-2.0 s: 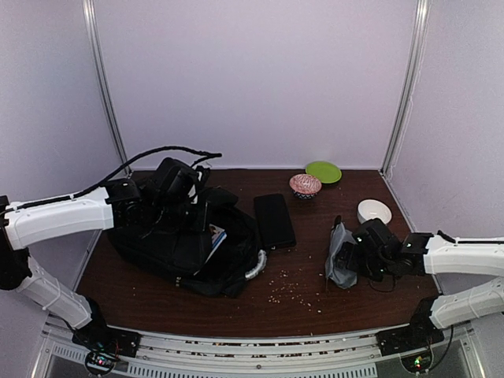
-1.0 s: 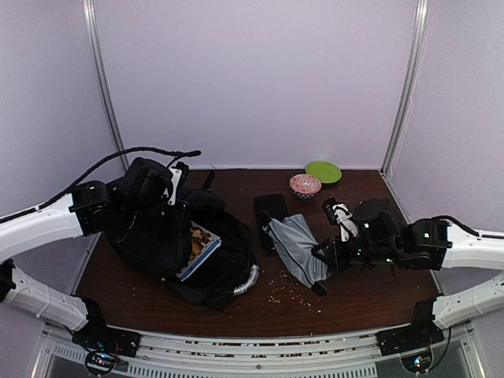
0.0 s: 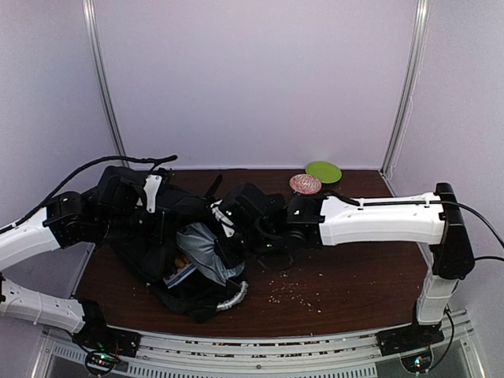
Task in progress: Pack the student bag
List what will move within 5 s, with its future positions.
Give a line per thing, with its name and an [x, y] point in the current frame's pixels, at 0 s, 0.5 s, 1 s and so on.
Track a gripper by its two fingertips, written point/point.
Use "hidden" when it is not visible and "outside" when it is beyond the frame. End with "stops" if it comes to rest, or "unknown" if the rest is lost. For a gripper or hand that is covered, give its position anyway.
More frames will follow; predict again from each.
gray fabric pouch: [207, 253] [202, 250] [197, 244] [195, 242] [196, 242] [197, 241] [197, 240] [199, 239] [202, 239] [203, 241] [204, 243]
blue-edged picture book: [179, 258] [177, 259] [177, 259] [177, 259] [178, 259] [180, 258] [182, 257] [185, 256] [189, 254] stops
left gripper: [170, 220]/[170, 224] [166, 226]/[166, 230] [166, 229]/[166, 233] [170, 229]/[170, 233] [175, 229]/[175, 233] [177, 229]/[177, 232] [179, 228]/[179, 232] [183, 228]/[183, 232] [192, 228]/[192, 232] [192, 233]/[192, 237] [195, 236]/[195, 240]
right gripper: [216, 250]/[217, 254] [208, 245]/[210, 249] [201, 238]/[203, 242] [199, 237]/[200, 243] [203, 240]/[204, 248] [208, 238]/[210, 246] [213, 237]/[215, 244] [232, 234]/[233, 242] [276, 230]/[277, 239] [293, 224]/[295, 234] [292, 227]/[293, 236]

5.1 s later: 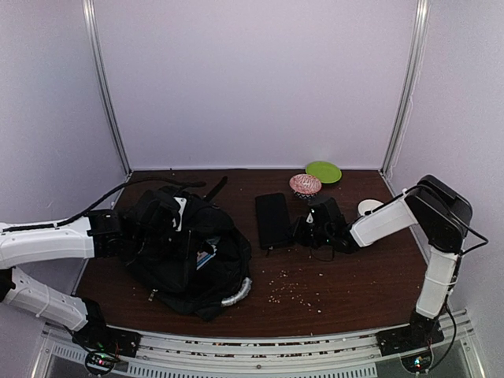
flat black zippered case: [275, 220] [288, 230] [299, 227] [289, 218] [273, 207] [257, 202] [247, 198] [239, 185] [235, 179] [274, 183] [315, 205]
left gripper: [195, 237]/[195, 241] [216, 241]/[214, 248] [231, 217]/[229, 226] [231, 202]/[234, 208] [231, 192]/[237, 196] [233, 185]/[238, 189] [232, 181]/[235, 184] [222, 170]/[225, 172] [217, 164]/[219, 166] [218, 196]/[220, 201] [228, 247]/[224, 254]
right gripper: [291, 228]/[293, 236] [305, 235]/[307, 239] [321, 229]/[322, 233] [317, 221]/[316, 224] [309, 213]/[306, 216] [299, 209]/[297, 211] [304, 203]/[300, 205] [302, 200]/[298, 203] [288, 200]/[285, 203] [312, 200]/[310, 202] [344, 217]/[342, 220]

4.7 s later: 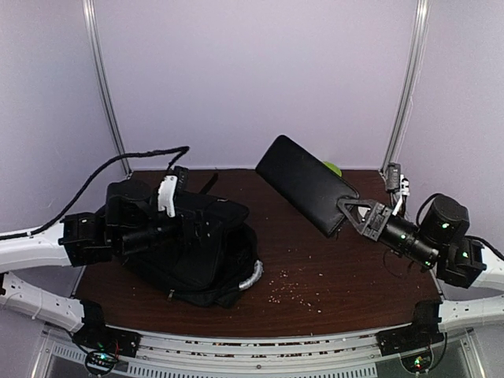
gray fabric pouch: hidden hidden hidden hidden [202, 232] [209, 230] [213, 231] [215, 231] [217, 231] hidden hidden
flat black zippered case: [307, 185] [323, 223] [303, 238] [254, 246] [217, 257] [209, 260] [205, 259] hidden hidden hidden hidden
blue-edged picture book: hidden hidden hidden hidden [182, 260] [190, 258] [195, 257] [198, 256] [201, 255] hidden hidden
left gripper: [218, 223]/[220, 230] [236, 269]/[227, 275] [225, 256]/[221, 259] [198, 241]/[196, 245] [182, 229]/[182, 233] [196, 224]/[195, 228] [206, 227]/[205, 231] [208, 228]/[207, 232] [208, 234]/[207, 238] [207, 269]/[202, 275] [201, 275]/[197, 279]
right gripper: [339, 201]/[337, 203] [347, 232]/[346, 234] [329, 244]/[328, 247] [281, 248]/[280, 252] [242, 258]/[241, 262] [226, 262]/[225, 266] [215, 261]/[215, 265] [219, 257]/[219, 264] [232, 253]/[232, 261] [279, 251]/[278, 256] [300, 255]/[298, 258]

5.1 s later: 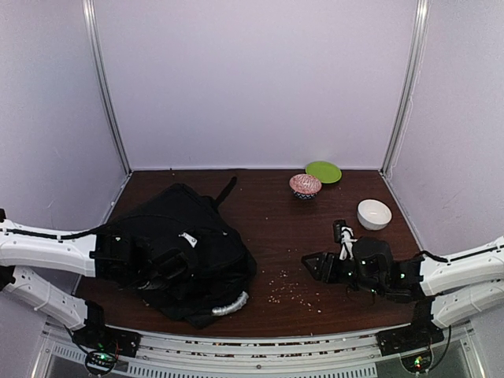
black backpack: [180, 254] [198, 250] [200, 249] [201, 248] [202, 248] [202, 248] [202, 248] [208, 244] [218, 236] [223, 232] [223, 232]
left gripper: [198, 273]/[195, 277] [228, 260]/[224, 265] [194, 250]/[191, 258] [171, 234]/[170, 242] [167, 230]/[165, 237] [161, 232]/[160, 239] [156, 239]/[156, 244] [161, 236]/[161, 240] [171, 227]/[171, 231] [166, 229]/[167, 233] [149, 236]/[151, 240]
right gripper: [302, 257]/[301, 260] [300, 256]/[299, 259] [273, 247]/[272, 252] [261, 244]/[259, 249] [267, 240]/[267, 247] [272, 231]/[273, 238] [272, 239]/[273, 245] [276, 235]/[277, 239] [286, 222]/[286, 226] [291, 230]/[291, 235] [291, 248]/[290, 257]

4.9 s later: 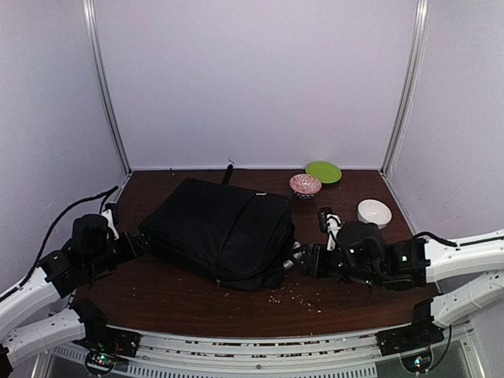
black backpack: [223, 232] [223, 232] [225, 232] [221, 235] [217, 238] stops
left gripper: [148, 239]/[150, 243] [158, 216]/[159, 220] [151, 223]/[151, 227] [147, 235]/[147, 239] [142, 247]/[143, 251] [140, 255]/[141, 258] stops
right gripper: [291, 251]/[290, 260] [291, 226]/[292, 233] [286, 224]/[286, 229] [276, 245]/[276, 250] [266, 266]/[265, 271] [252, 282]/[251, 287] [232, 287]/[231, 292] [225, 287]/[224, 292] [223, 286]/[222, 291] [222, 285]/[221, 289] [222, 283]/[221, 287]

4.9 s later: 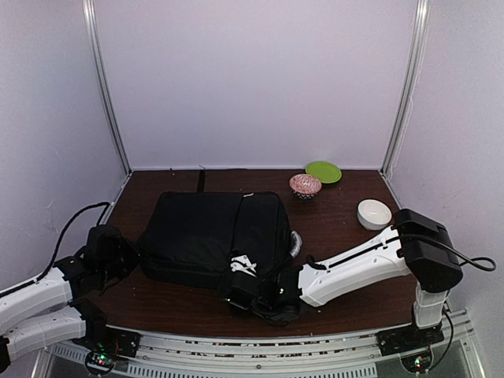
black backpack: [215, 240] [215, 240] [215, 240] [220, 237] [229, 232] [238, 225] stops
left gripper: [142, 254]/[143, 257] [142, 254]/[143, 257] [143, 252]/[143, 255] [147, 243]/[147, 247] [156, 228]/[156, 231] [167, 210]/[167, 213] [166, 214]/[166, 220] [179, 236]/[183, 244] [224, 254]/[227, 263] [236, 259]/[236, 266] [236, 261]/[236, 266]
right gripper: [220, 283]/[220, 287] [234, 283]/[234, 286] [258, 280]/[257, 283] [278, 275]/[277, 278] [283, 272]/[283, 275] [284, 272]/[283, 275] [283, 272]/[283, 275] [278, 273]/[277, 276] [274, 273]/[273, 276] stops

